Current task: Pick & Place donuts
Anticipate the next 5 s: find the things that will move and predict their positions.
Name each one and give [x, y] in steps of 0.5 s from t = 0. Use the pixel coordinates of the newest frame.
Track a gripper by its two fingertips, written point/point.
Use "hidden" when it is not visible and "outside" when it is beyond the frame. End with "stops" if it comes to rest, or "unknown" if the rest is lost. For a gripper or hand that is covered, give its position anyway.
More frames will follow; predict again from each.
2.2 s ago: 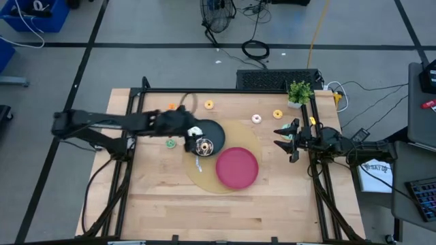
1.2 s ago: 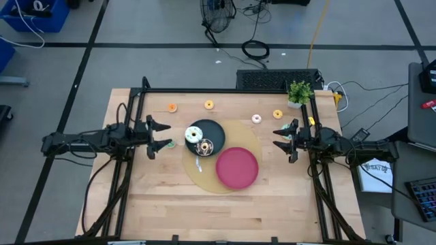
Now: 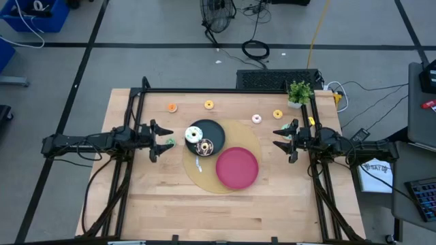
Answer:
mint green striped donut: [288, 132] [288, 132] [288, 132] [288, 132] [288, 132] [288, 132] [288, 132] [288, 132] [287, 131] [274, 128] [256, 125]
robot's right gripper: [272, 141]/[273, 132] [273, 142]/[273, 134] [273, 138]/[275, 132] [282, 139]/[292, 129] [287, 134]/[297, 125] [284, 136]/[295, 128] [286, 136]/[298, 129] [286, 137]/[296, 130] [281, 137]/[289, 132] [274, 134]/[281, 130] [256, 129]/[261, 124]

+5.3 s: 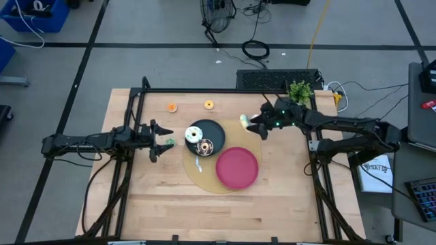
mint green striped donut: [245, 122] [234, 117] [209, 119] [206, 125] [209, 126] [210, 126] [209, 126] stops
robot's right gripper: [245, 127]/[248, 121] [236, 123]/[237, 115] [211, 124]/[212, 114] [207, 130]/[208, 120] [208, 132]/[209, 122] [212, 121]/[215, 113] [210, 126]/[212, 119] [209, 129]/[211, 122] [208, 129]/[211, 121] [208, 130]/[211, 122] [209, 126]/[209, 125]

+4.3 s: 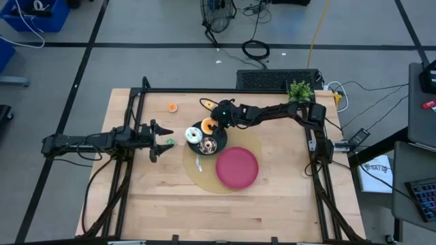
mint green striped donut: [209, 127] [208, 128] [207, 131] [205, 136] [203, 149] [207, 159] [215, 169] [218, 175] stops
robot's left gripper: [175, 132]/[175, 144] [175, 132]/[175, 144] [175, 132]/[175, 144] [175, 132]/[175, 144] [175, 132]/[175, 144] [174, 131]/[174, 143] [173, 128]/[171, 140] [185, 148]/[181, 163] [213, 157]/[210, 173] [215, 157]/[212, 173] [209, 171]/[204, 187]
robot's right gripper: [209, 128]/[212, 120] [209, 128]/[210, 123] [209, 126]/[209, 126] [205, 128]/[205, 128] [202, 145]/[202, 145] [206, 150]/[206, 150] [213, 162]/[213, 162] [215, 167]/[215, 167] stops

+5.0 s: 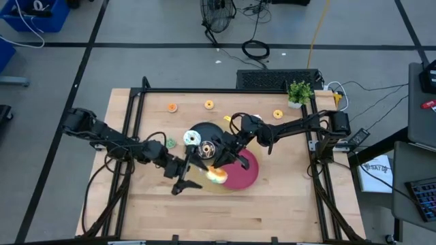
mint green striped donut: [217, 174] [216, 173] [215, 170] [213, 166] [205, 136] [192, 109] stops
robot's left gripper: [209, 171]/[204, 187] [213, 159]/[209, 176] [213, 160]/[210, 173] [209, 167]/[209, 168] [201, 134]/[201, 135] [188, 108]/[188, 108] stops
robot's right gripper: [213, 166]/[213, 166] [212, 166]/[212, 166] [212, 165]/[212, 165] [208, 157]/[208, 157] [207, 129]/[207, 129] [211, 119]/[211, 119] [207, 126]/[208, 125] [202, 122]/[206, 107] [198, 118]/[204, 104] stops

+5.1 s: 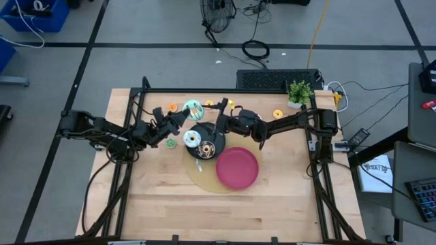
mint green striped donut: [193, 110] [193, 110] [196, 110] [194, 110] [191, 112] [191, 112] [192, 113] [192, 114] [194, 117] [201, 130] [208, 130]
robot's left gripper: [190, 109]/[190, 109] [190, 109]/[190, 109] [195, 110]/[195, 110] [194, 111]/[194, 111] [188, 111]/[188, 111] [188, 112]/[188, 112] [189, 113]/[189, 113] [188, 112]/[191, 119] [183, 108]/[188, 121] stops
robot's right gripper: [196, 121]/[201, 106] [194, 120]/[199, 104] [194, 120]/[199, 104] [194, 119]/[200, 103] [194, 121]/[198, 105] [194, 121]/[198, 106] [195, 117]/[197, 110] [195, 117]/[197, 112] [197, 121]/[198, 117] [204, 133]/[205, 131] [213, 129]/[213, 128]

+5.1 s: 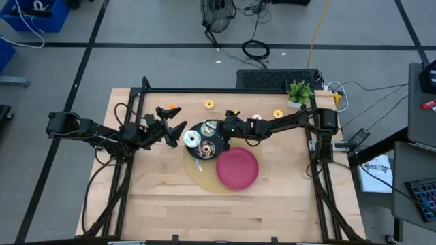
robot's left gripper: [182, 108]/[187, 121] [182, 108]/[187, 121] [182, 108]/[187, 121] [183, 109]/[188, 121] [186, 113]/[190, 126] [186, 126]/[192, 138] [166, 136]/[175, 144] [164, 139]/[172, 147] [165, 137]/[168, 147] stops
robot's right gripper: [214, 130]/[215, 129] [215, 134]/[215, 132] [214, 140]/[215, 131] [215, 137]/[217, 126] [215, 136]/[217, 125] [229, 143]/[230, 131] [237, 147]/[238, 134] stops

